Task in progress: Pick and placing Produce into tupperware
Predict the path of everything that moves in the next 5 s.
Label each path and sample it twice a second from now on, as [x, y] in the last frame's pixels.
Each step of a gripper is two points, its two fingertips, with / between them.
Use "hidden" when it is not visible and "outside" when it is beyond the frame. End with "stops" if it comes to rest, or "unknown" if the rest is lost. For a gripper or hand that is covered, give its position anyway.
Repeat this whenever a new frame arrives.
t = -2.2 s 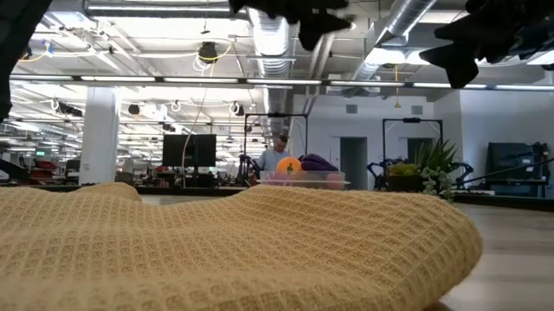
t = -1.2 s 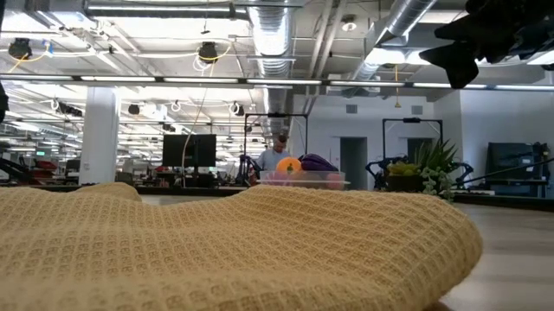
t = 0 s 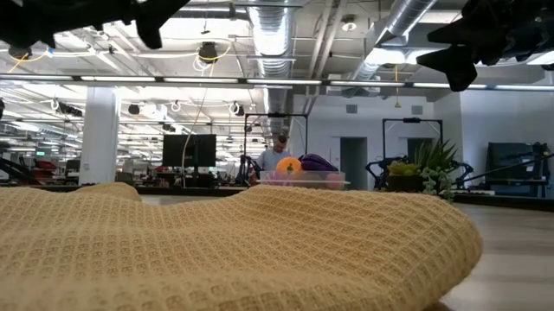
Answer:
robot's left gripper: outside [169, 7]/outside outside outside outside [139, 25]/[122, 5] [138, 49]/[118, 34] [134, 67]/[114, 54] [136, 67]/[116, 56] [142, 70]/[126, 62] [147, 91]/[133, 83]
robot's right gripper: [426, 39]/[415, 62] [426, 37]/[415, 61] [427, 40]/[415, 65] [427, 42]/[416, 66] [427, 46]/[416, 69] [422, 50]/[414, 73] [417, 55]/[413, 78] [413, 59]/[412, 82] stops

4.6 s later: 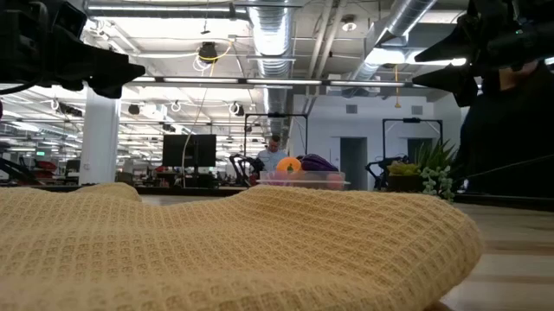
robot's left gripper: [143, 71]/[127, 63] [147, 99]/[133, 91] [145, 80]/[131, 72] [145, 68]/[131, 60] [145, 75]/[131, 66] stops
robot's right gripper: [413, 61]/[412, 83] [413, 61]/[412, 83] [413, 62]/[412, 85] [414, 67]/[414, 89] [414, 67]/[414, 89] [417, 19]/[407, 42] [433, 9]/[422, 31] outside/[443, 22] outside/[439, 21] outside/[441, 18] [439, 39]/[427, 61]

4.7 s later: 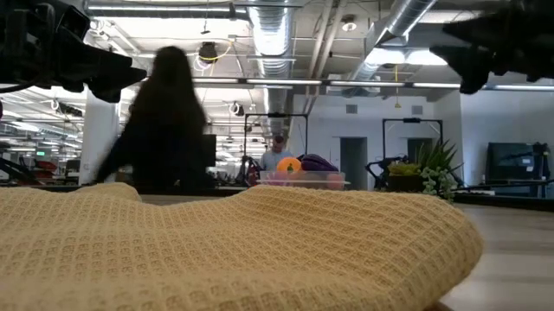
robot's right gripper: [443, 24]/[430, 46] [438, 53]/[426, 74] [458, 54]/[435, 78] [457, 58]/[434, 82] stops

